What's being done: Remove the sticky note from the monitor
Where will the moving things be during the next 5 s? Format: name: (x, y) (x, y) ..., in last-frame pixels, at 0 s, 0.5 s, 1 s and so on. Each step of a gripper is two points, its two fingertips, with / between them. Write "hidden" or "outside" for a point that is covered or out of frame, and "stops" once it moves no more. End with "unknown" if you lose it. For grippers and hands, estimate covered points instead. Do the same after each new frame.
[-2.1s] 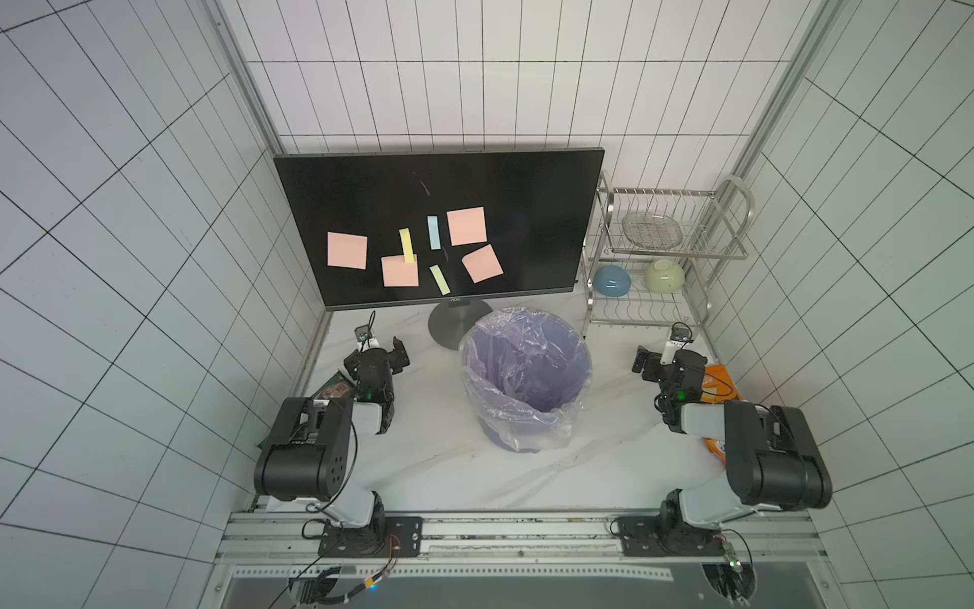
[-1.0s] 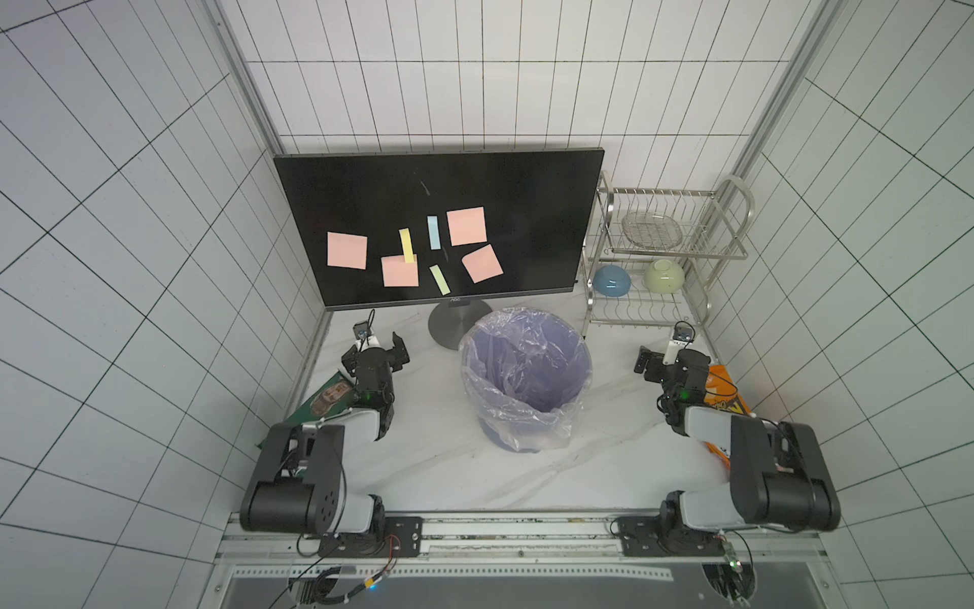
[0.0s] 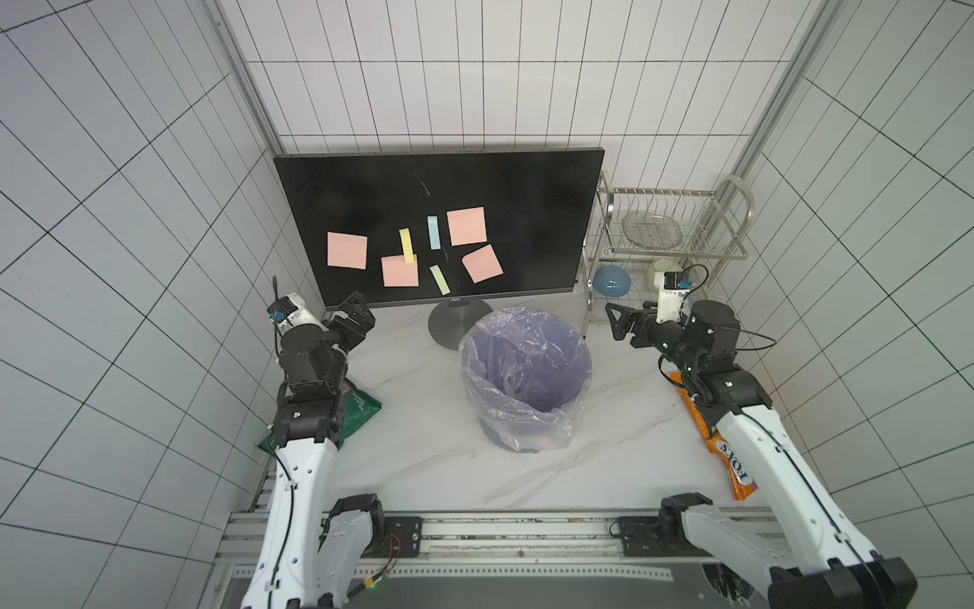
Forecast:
robot's left gripper: (329, 321)/(358, 295) (330, 297)/(337, 272) (347, 282)/(348, 260) (350, 269)/(350, 253) (353, 267)/(353, 254) (354, 266)/(354, 255) (355, 268)/(354, 263) stops
robot's right gripper: (607, 306)/(643, 304) (583, 303)/(613, 296) (569, 304)/(596, 296) (565, 306)/(591, 298) (561, 306)/(587, 298) stops

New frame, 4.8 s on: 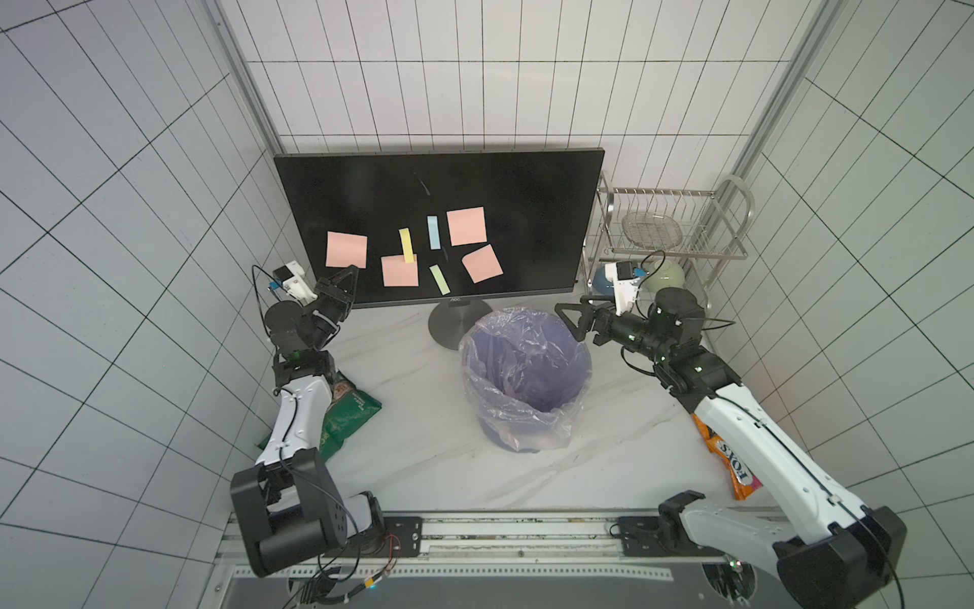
pink square sticky note: (347, 250) (347, 250) (347, 250) (347, 247) (347, 248) (346, 248) (350, 252) (430, 271) (509, 346) (543, 410) (539, 410)
robot's left gripper: (355, 269)/(355, 268) (352, 272)/(353, 264) (352, 269)/(353, 258) (356, 263)/(357, 253) (360, 259)/(360, 251) (356, 257)/(356, 255) (358, 261)/(358, 260) (415, 270)/(416, 270) (516, 347)/(517, 347) (491, 332)/(521, 348) (372, 285)/(395, 272)
robot's right gripper: (555, 307)/(580, 299) (555, 307)/(580, 299) (555, 307)/(580, 299) (555, 307)/(580, 299) (555, 307)/(580, 299) (555, 307)/(580, 299) (555, 308)/(579, 300) (555, 308)/(582, 300) (587, 297)/(621, 290) (588, 299)/(621, 292) (582, 301)/(614, 295)

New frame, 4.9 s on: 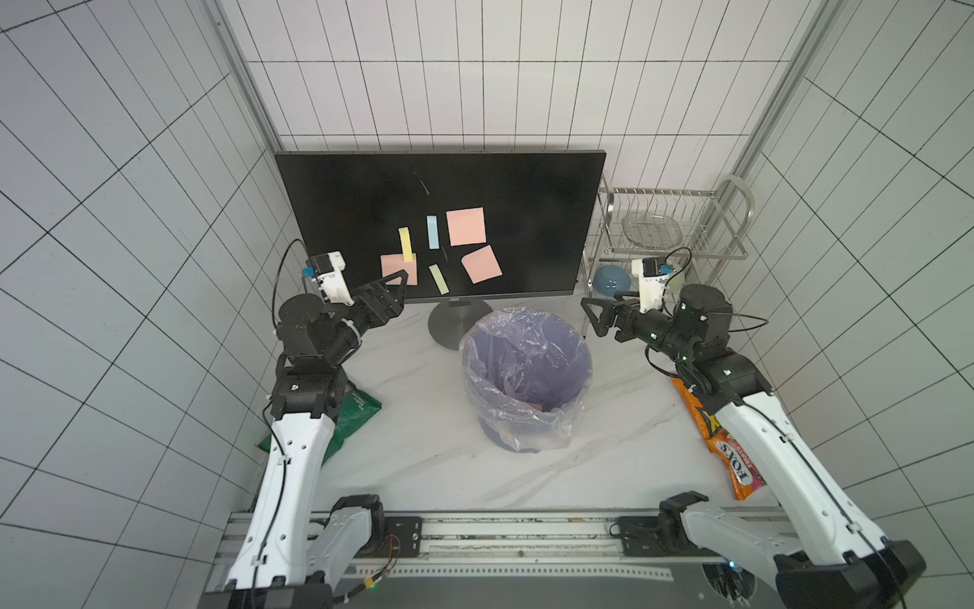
pink square sticky note: (399, 269) (399, 269) (399, 269) (399, 269) (399, 269) (398, 270) (394, 277) (401, 290) (484, 314) (548, 393) (540, 403)
robot's left gripper: (378, 284)/(405, 274) (387, 301)/(394, 283) (392, 290)/(396, 276) (399, 282)/(401, 272) (400, 280)/(401, 275) (400, 278)/(400, 278) (396, 287)/(396, 286) (396, 301)/(396, 301) (480, 323)/(481, 324) (522, 348)/(541, 360) (425, 292)/(454, 294)

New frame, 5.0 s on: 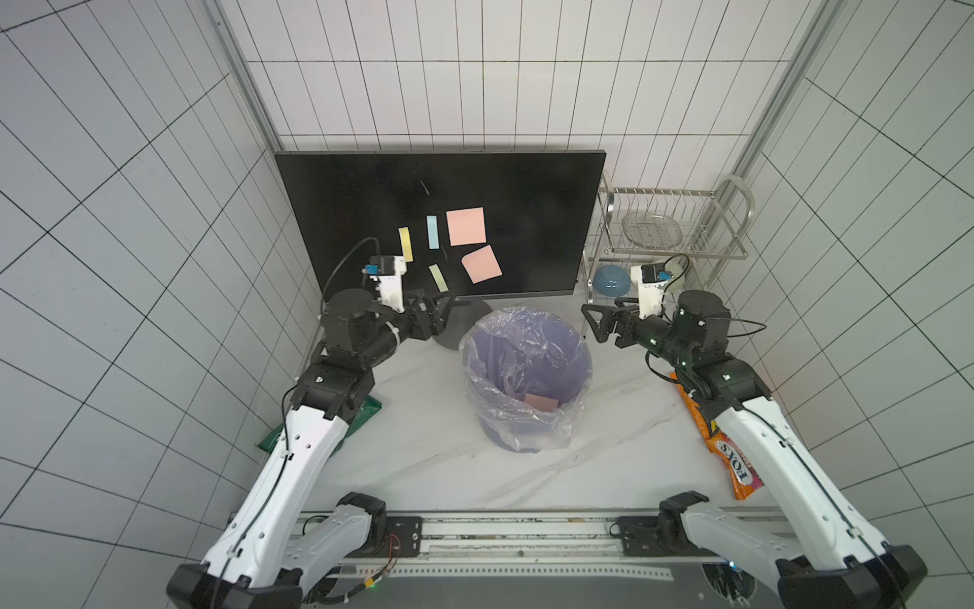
robot's left gripper: (425, 292)/(454, 294) (399, 275)/(410, 263) (408, 267)/(414, 256) (411, 266)/(416, 257) (412, 259)/(414, 254) (409, 257)/(413, 251) (406, 258)/(411, 250) (405, 262)/(410, 253) (405, 260)/(410, 251) stops

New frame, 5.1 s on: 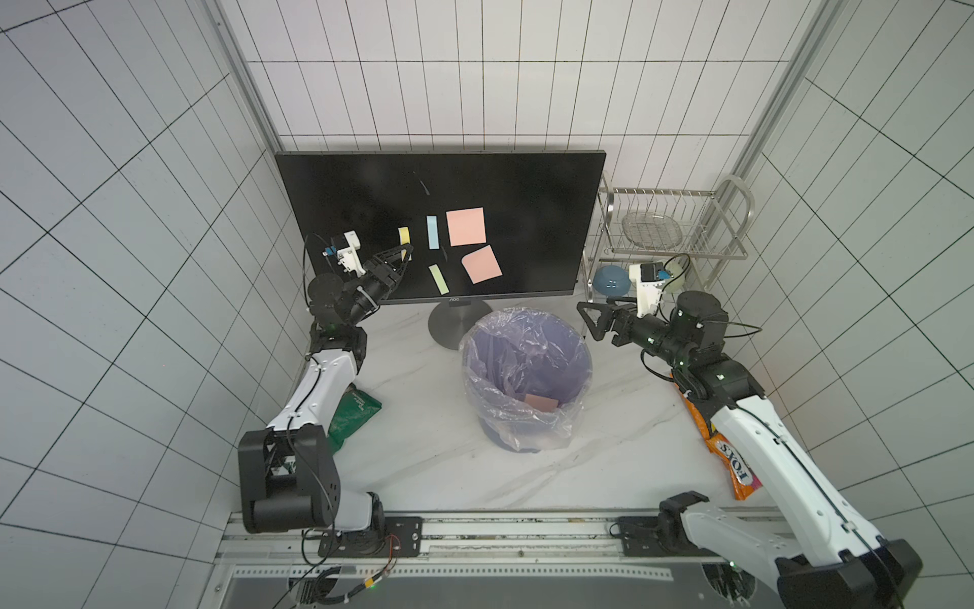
yellow sticky strip: (405, 244) (423, 250) (442, 257) hidden hidden hidden hidden hidden hidden hidden hidden
robot's left gripper: (408, 253)/(411, 246) (412, 250)/(412, 250) (439, 268)/(439, 268) (520, 333)/(524, 335) (485, 311)/(513, 323) (414, 264)/(433, 256) (430, 256)/(438, 245) (440, 241)/(442, 238) (448, 246)/(448, 246) (516, 316)/(521, 318) (508, 326)/(537, 342)

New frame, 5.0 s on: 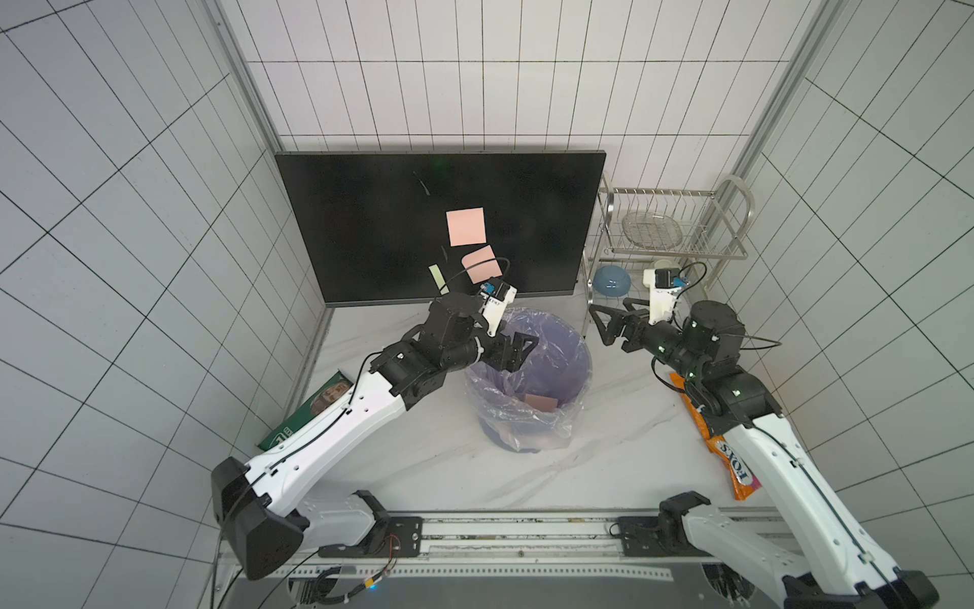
robot's left gripper: (506, 324)/(536, 340) (492, 306)/(524, 323) (506, 325)/(538, 353) (471, 312)/(508, 337) (426, 302)/(453, 295) (443, 301)/(457, 288) (449, 295)/(459, 283) (450, 301)/(460, 289) (450, 299)/(459, 287) (446, 291)/(454, 280) (448, 287)/(452, 281)

